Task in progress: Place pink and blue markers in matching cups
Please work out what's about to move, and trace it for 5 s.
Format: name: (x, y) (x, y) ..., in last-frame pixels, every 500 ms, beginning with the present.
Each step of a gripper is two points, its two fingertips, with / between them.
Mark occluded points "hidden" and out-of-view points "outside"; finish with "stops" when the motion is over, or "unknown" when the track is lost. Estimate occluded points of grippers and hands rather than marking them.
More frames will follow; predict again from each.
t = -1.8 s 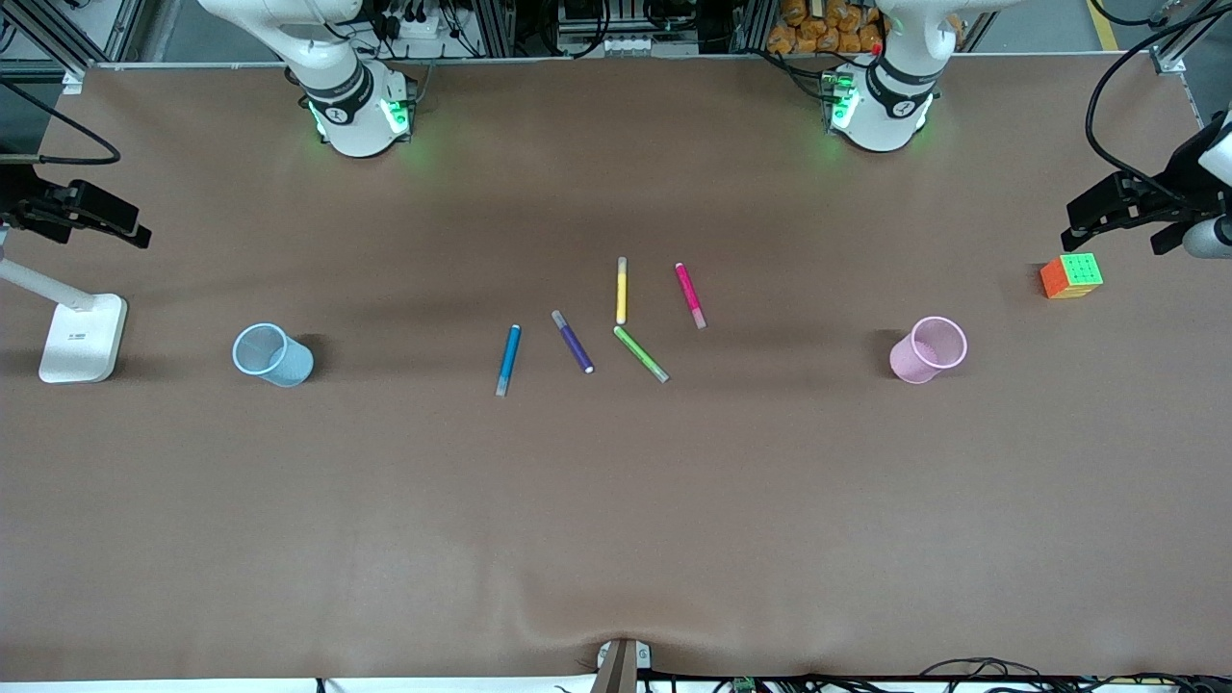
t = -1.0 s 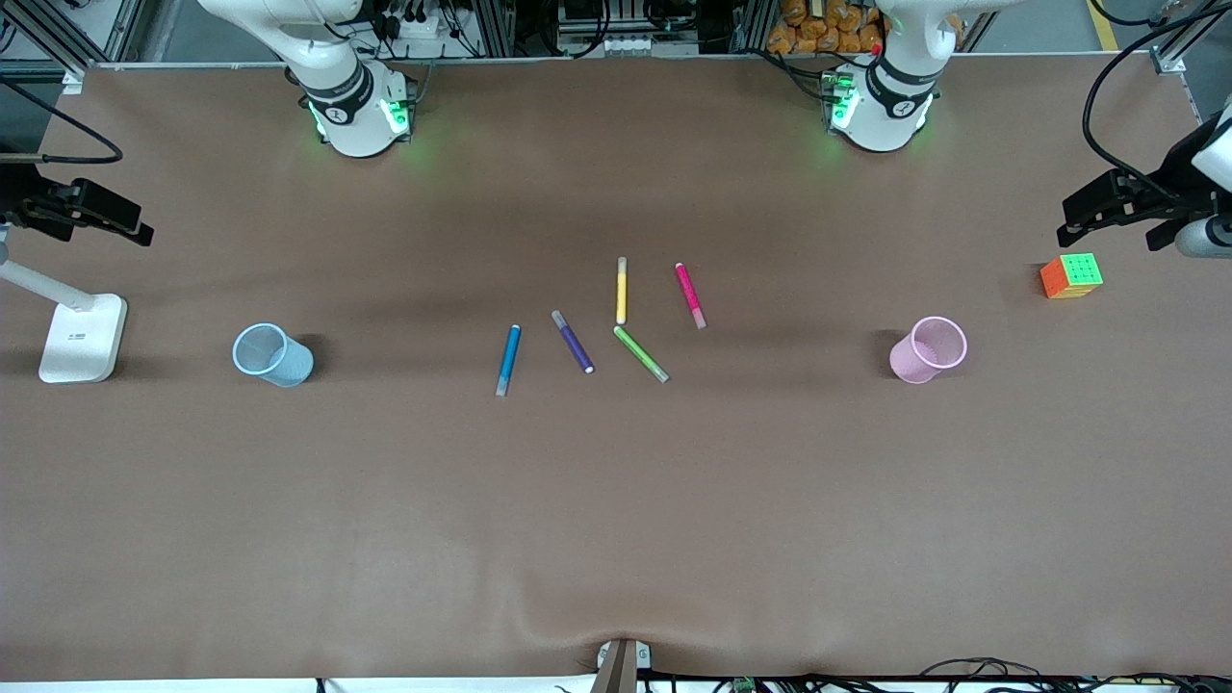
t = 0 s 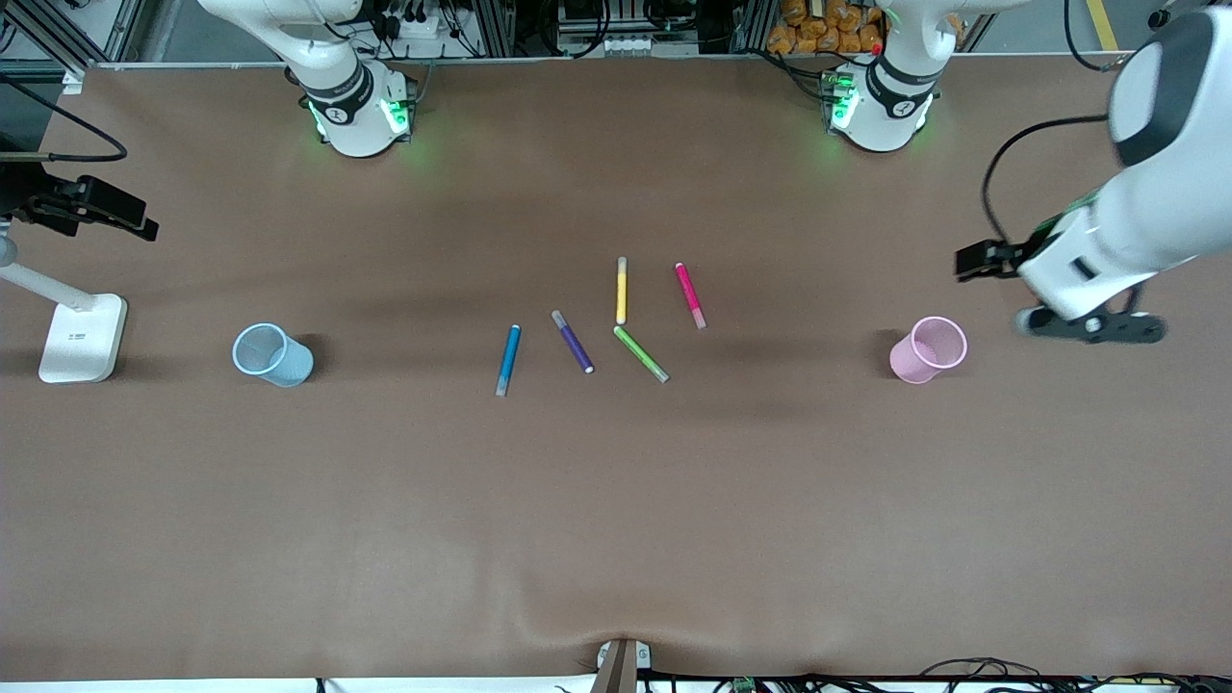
pink marker: (689, 295) (689, 295) (689, 295) (689, 295) (689, 295) (689, 295) (689, 295) (689, 294) (714, 295) (779, 300) (872, 313)
robot's left gripper: (968, 277)/(1041, 281) (890, 303)/(955, 301) (784, 320)/(843, 311) (713, 320)/(765, 308) (687, 323)/(734, 310) (687, 322)/(723, 311) (686, 327)/(715, 319) (694, 324)/(702, 322) (718, 324)/(728, 321) (791, 335)/(801, 334) (876, 351)/(887, 350)
robot's right gripper: (79, 229)/(152, 233) (81, 229)/(154, 233) (125, 257)/(196, 260) (167, 280)/(236, 285) (199, 317)/(265, 321) (258, 350)/(320, 358) (371, 399)/(428, 401) (434, 400)/(487, 402) (469, 386)/(518, 388) (472, 382)/(520, 384) (490, 386)/(503, 386)

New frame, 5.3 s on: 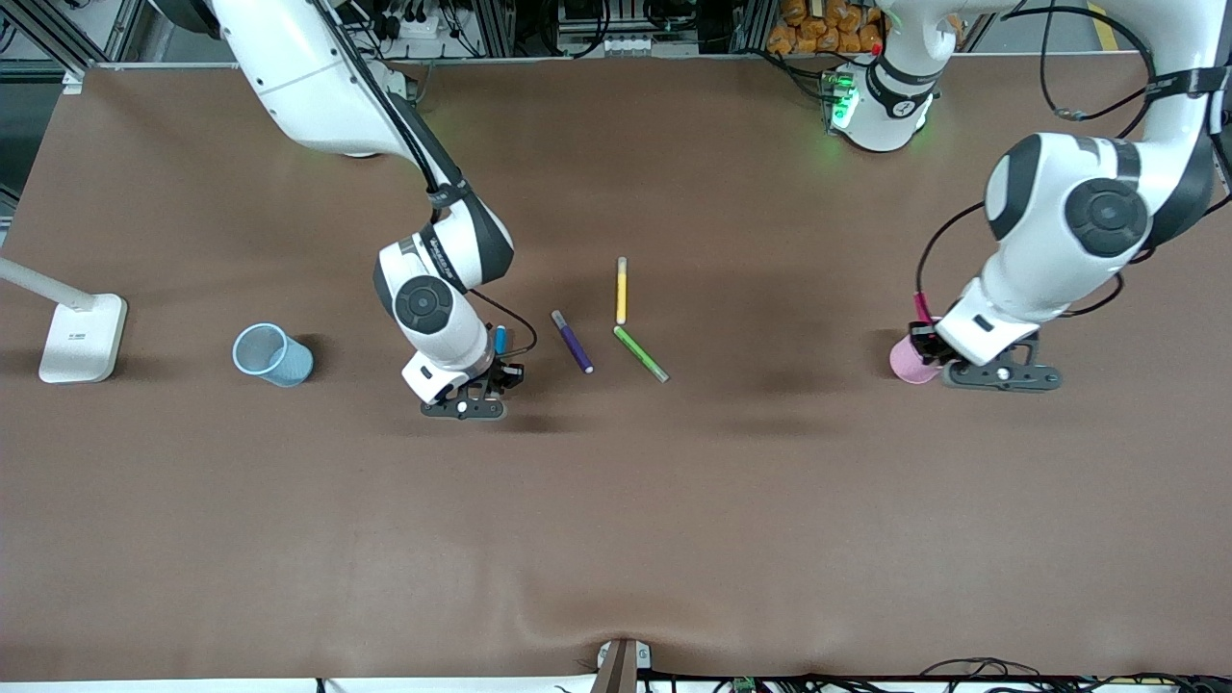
pink marker: (928, 323) (945, 331) (938, 340) (932, 346) stops
blue marker: (499, 358) (407, 392) (311, 384) (254, 374) (257, 361) (264, 356) stops
robot's left gripper: (930, 361)/(942, 362) (955, 365)/(966, 367) (953, 374)/(965, 376) (941, 381)/(952, 383) (930, 375)/(973, 383) (943, 349)/(1008, 362) (969, 314)/(1043, 327) (1003, 300)/(1086, 313) (1015, 288)/(1101, 300) (1024, 280)/(1109, 291) (1041, 272)/(1129, 281)
robot's right gripper: (490, 389)/(499, 389) (412, 432)/(422, 429) (322, 435)/(331, 428) (277, 403)/(282, 393) (266, 371)/(269, 361) (269, 355)/(271, 346) (262, 367)/(271, 332) (251, 391)/(273, 338) (221, 395)/(260, 351) (160, 379)/(220, 347) (136, 315)/(204, 302)

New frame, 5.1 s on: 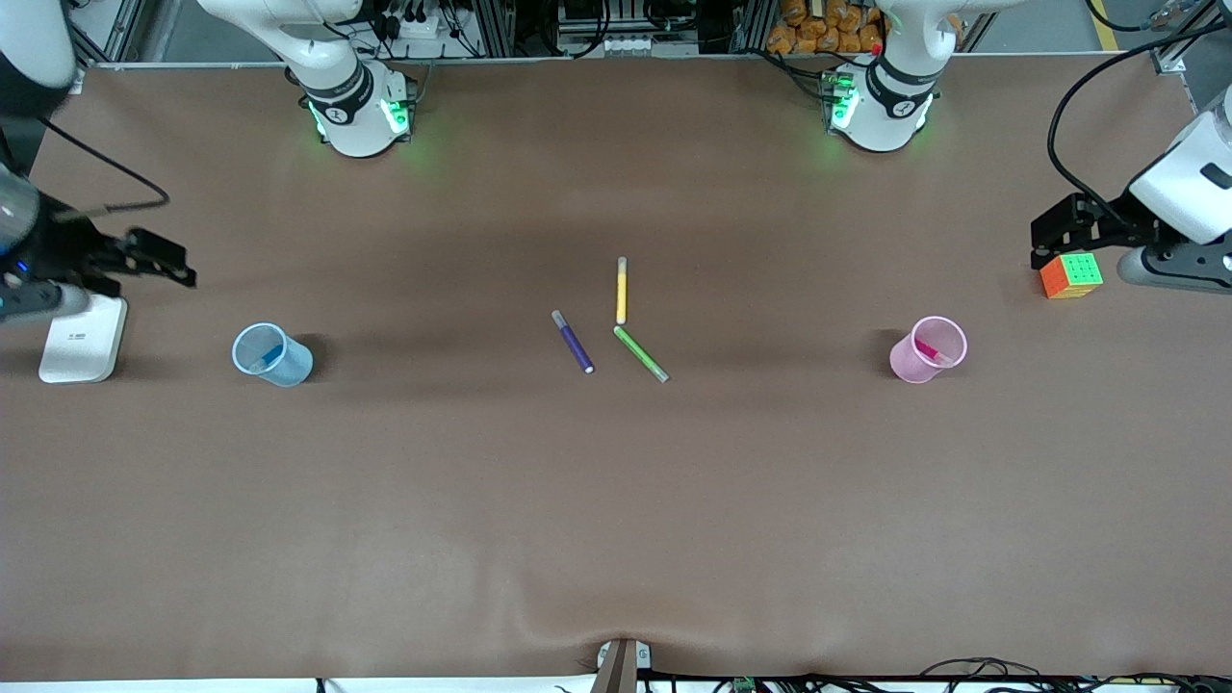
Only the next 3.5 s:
robot's left gripper: (1040, 266)/(1128, 275) (1044, 247)/(1132, 256) (1041, 248)/(1128, 256) (1040, 249)/(1126, 254) (1060, 254)/(1145, 251) (1089, 257)/(1173, 249) stops
robot's right gripper: (123, 294)/(192, 282) (79, 226)/(149, 225) (46, 219)/(122, 220) (46, 223)/(122, 224) (48, 223)/(124, 224) stops

